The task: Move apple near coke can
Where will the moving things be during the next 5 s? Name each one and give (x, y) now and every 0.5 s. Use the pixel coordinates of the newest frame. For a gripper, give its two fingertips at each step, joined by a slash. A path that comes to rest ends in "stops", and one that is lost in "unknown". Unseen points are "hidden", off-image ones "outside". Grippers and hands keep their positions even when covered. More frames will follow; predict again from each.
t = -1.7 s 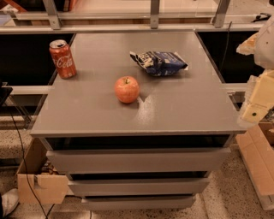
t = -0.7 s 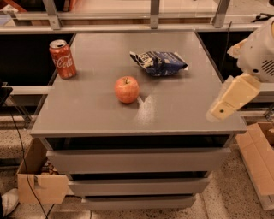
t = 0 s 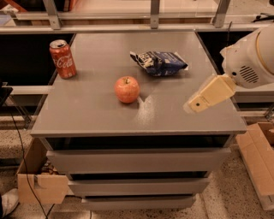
robot gripper with yellow fingers: (187, 109)/(221, 52) (183, 110)/(220, 55) (170, 110)/(208, 60) (153, 109)/(191, 65) (142, 109)/(182, 68) (136, 109)/(175, 69) (134, 109)/(168, 68) (131, 112)/(161, 71) (125, 113)/(152, 73) (121, 111)/(145, 73) (119, 106)/(138, 75)

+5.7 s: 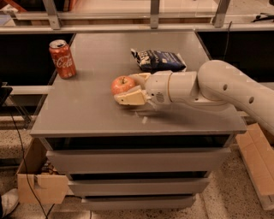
red apple: (124, 89) (125, 85) (125, 81) (113, 75) (102, 69) (93, 68) (85, 68) (82, 69) (81, 69) (81, 69) (83, 70)
robot gripper with yellow fingers: (116, 98)/(129, 77) (117, 95)/(130, 73) (117, 91)/(130, 69) (107, 85)/(118, 63) (96, 80)/(106, 57) (86, 78)/(96, 56) (79, 77)/(89, 56) (76, 77)/(86, 57) (74, 77)/(85, 58) (74, 77)/(85, 58) (74, 81)/(91, 54)

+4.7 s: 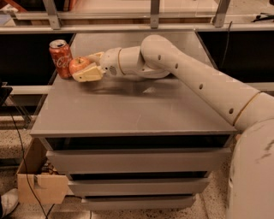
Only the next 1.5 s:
robot gripper with yellow fingers: (74, 77)/(85, 58) (74, 83)/(94, 52) (78, 85)/(99, 50) (83, 85)/(104, 49)

